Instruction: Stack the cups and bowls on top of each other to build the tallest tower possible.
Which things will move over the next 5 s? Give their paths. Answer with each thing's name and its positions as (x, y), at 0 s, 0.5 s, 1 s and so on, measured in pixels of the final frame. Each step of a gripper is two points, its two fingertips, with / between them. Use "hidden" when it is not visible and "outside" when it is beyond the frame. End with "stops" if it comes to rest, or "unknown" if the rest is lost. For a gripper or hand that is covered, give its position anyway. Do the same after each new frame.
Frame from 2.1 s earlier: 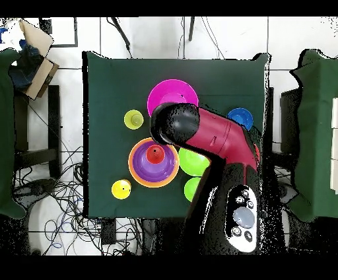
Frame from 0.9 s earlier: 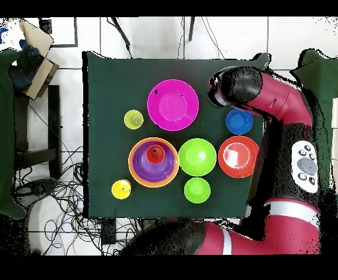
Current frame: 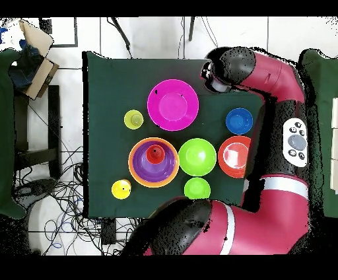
gripper: (211, 75)/(221, 80) (223, 77)/(233, 82) (223, 92)/(233, 97) (214, 100)/(223, 105) (211, 100)/(221, 104) (211, 102)/(221, 105) (212, 106)/(222, 109) (215, 113)/(225, 115) (218, 113)/(229, 115) (222, 112)/(232, 114) (221, 112)/(231, 114)

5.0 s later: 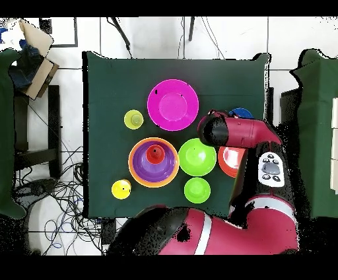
blue cup: (239, 121) (239, 121) (239, 121) (236, 120) (241, 126) (240, 126) hidden (202, 143) (181, 135) (164, 128) (162, 125)
gripper: (221, 112)/(231, 114) (219, 115)/(229, 117) (218, 119)/(227, 121) (219, 123)/(228, 125) (228, 123)/(228, 123) (225, 124)/(225, 124) (212, 137)/(212, 137) (188, 135)/(188, 135) (166, 125)/(166, 125) (154, 118)/(154, 118) (154, 116)/(154, 116)

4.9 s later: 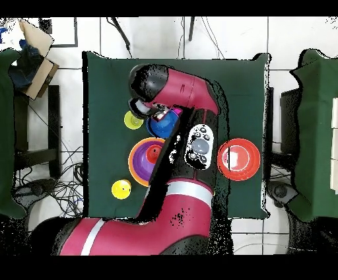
blue cup: (163, 123) (162, 132) (155, 135) (148, 139) (148, 146) (154, 149) (157, 148) stops
gripper: (154, 115)/(154, 115) (153, 124)/(153, 124) (148, 128)/(148, 128) (140, 130)/(140, 130) (142, 139)/(142, 139) (148, 141)/(148, 141) (150, 139)/(150, 139) stops

